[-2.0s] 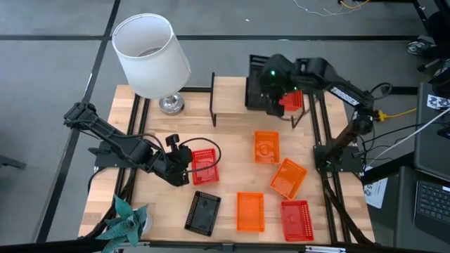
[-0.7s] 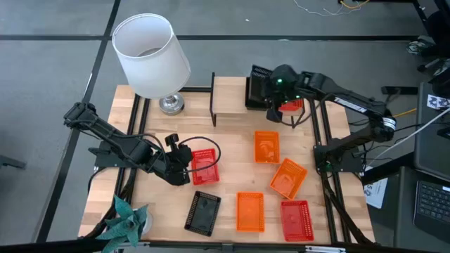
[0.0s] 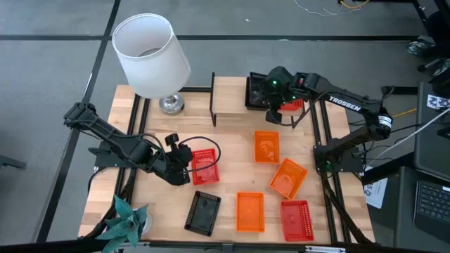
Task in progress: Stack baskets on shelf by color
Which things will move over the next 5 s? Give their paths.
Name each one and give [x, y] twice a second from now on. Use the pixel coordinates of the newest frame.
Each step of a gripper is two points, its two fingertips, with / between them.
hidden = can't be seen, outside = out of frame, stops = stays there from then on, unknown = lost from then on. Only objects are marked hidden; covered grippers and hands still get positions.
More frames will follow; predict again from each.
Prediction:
orange plastic basket: [266, 147] [266, 147] [266, 147] [266, 147] [266, 147] [266, 147] [264, 148] [260, 148] [254, 148] [247, 148] [242, 148]
robot's left gripper: [194, 157]/[194, 157] [194, 157]/[194, 157] [194, 157]/[194, 157] [194, 157]/[194, 157] [197, 158]/[197, 158] [209, 166]/[209, 166] [211, 163]/[211, 163] [212, 160]/[212, 160] [222, 172]/[222, 175] [223, 183]/[222, 188] [227, 176]/[226, 180]
robot's right gripper: [263, 105]/[263, 103] [263, 107]/[264, 101] [260, 106]/[261, 100] [259, 108]/[260, 101] [283, 139]/[284, 133] [290, 159]/[291, 153] [270, 149]/[272, 144] [242, 163]/[242, 157] [271, 157]/[272, 150] [284, 149]/[286, 143] [284, 149]/[286, 143]

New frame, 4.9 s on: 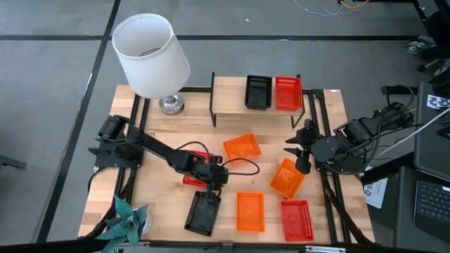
orange plastic basket: [242, 148] [242, 148] [242, 148] [240, 148] [235, 147] [229, 99] [227, 93] [228, 91] stops
robot's left gripper: [225, 181]/[224, 185] [233, 156]/[232, 162] [229, 151]/[226, 157] [229, 151]/[226, 156] [232, 163]/[232, 163] [231, 117]/[231, 117] [229, 99]/[229, 99] [231, 103]/[231, 105] [234, 101]/[235, 105] [238, 96]/[239, 100] [240, 96]/[241, 100]

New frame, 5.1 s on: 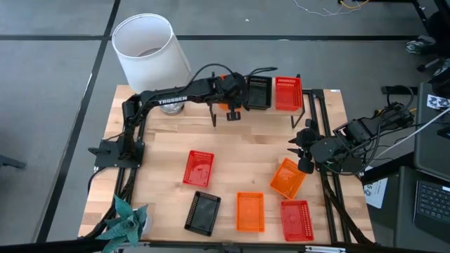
red plastic basket: [198, 168] [198, 168] [198, 168] [198, 168] [198, 168] [198, 168] [198, 168] [198, 168] [198, 168] [198, 168] [243, 170]
robot's left gripper: [241, 96]/[242, 100] [247, 92]/[247, 96] [258, 94]/[258, 98] [252, 92]/[253, 96] [204, 94]/[206, 99] [199, 94]/[201, 99] [200, 95]/[201, 99] [200, 94]/[201, 99] [204, 117]/[205, 121] [186, 154]/[186, 158] [223, 161]/[223, 165]
robot's right gripper: [288, 150]/[289, 143] [288, 150]/[289, 143] [288, 148]/[290, 141] [278, 131]/[281, 125] [263, 101]/[266, 94] [266, 100]/[268, 94] [269, 100]/[272, 94] [271, 100]/[273, 94] [280, 109]/[283, 104] [298, 135]/[300, 130] [296, 147]/[297, 141]

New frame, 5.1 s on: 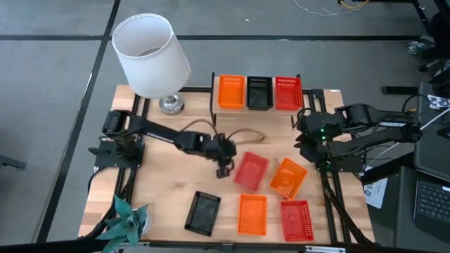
red plastic basket: [251, 171] [265, 168] [265, 168] [262, 167] [247, 157] [248, 157] [249, 154] [249, 152] [257, 137] [272, 109] [291, 89]
orange plastic basket: [288, 179] [290, 179] [290, 179] [288, 177] [274, 165] stops
robot's left gripper: [232, 158]/[233, 161] [217, 162]/[217, 167] [214, 172]/[213, 176] [215, 165]/[216, 169] [213, 161]/[213, 165] [190, 141]/[190, 145] [184, 132]/[184, 137] stops
robot's right gripper: [295, 147]/[296, 141] [295, 165]/[295, 159] [295, 177]/[297, 172] [278, 174]/[281, 170] [256, 168]/[258, 163] [242, 171]/[244, 165] [242, 172]/[243, 166] [249, 171]/[250, 165] [246, 174]/[246, 174] [271, 139]/[271, 138] [300, 107]/[300, 107]

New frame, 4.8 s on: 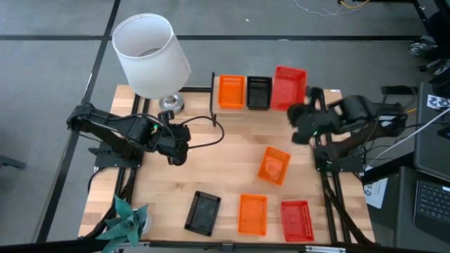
red plastic basket: [288, 89] [297, 89] [297, 82] [293, 86] [292, 87] [288, 91] stops
black plastic basket: [202, 213] [202, 213] [202, 213] [202, 213] [202, 213] [202, 213] [202, 213] [202, 213] [202, 213] [205, 204] [231, 164]
robot's left gripper: [183, 132]/[184, 137] [185, 131]/[186, 135] [185, 126]/[186, 130] [185, 125]/[186, 129] [186, 125]/[187, 129] [186, 125]/[188, 129] [186, 125]/[188, 129] [190, 131]/[191, 135] [204, 196]/[204, 201] [208, 194]/[208, 198] [240, 155]/[241, 159]
robot's right gripper: [290, 111]/[290, 111] [299, 108]/[299, 108] [298, 97]/[298, 97] [295, 101]/[295, 101] [295, 103]/[295, 102] [292, 103]/[293, 98] [296, 108]/[297, 102] [298, 150]/[297, 146] [293, 159]/[293, 155] stops

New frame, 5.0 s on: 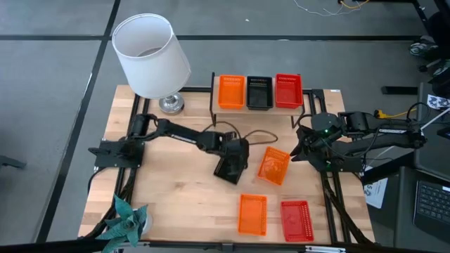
black plastic basket: [231, 164] [232, 163] [233, 162] [233, 162] [233, 162] [233, 162] [234, 161] [238, 152] [243, 144] [259, 101] [264, 85]
robot's left gripper: [240, 155]/[241, 159] [231, 160]/[230, 164] [195, 158]/[194, 162] [179, 147]/[179, 151] [175, 138]/[176, 142] stops
robot's right gripper: [292, 161]/[291, 156] [285, 160]/[284, 155] [260, 164]/[260, 159] [252, 171]/[252, 165] [238, 173]/[238, 167] [228, 182]/[229, 176] [234, 182]/[235, 176] [236, 179]/[236, 179] [252, 165]/[252, 164] [276, 112]/[276, 111] [268, 105]/[268, 105]

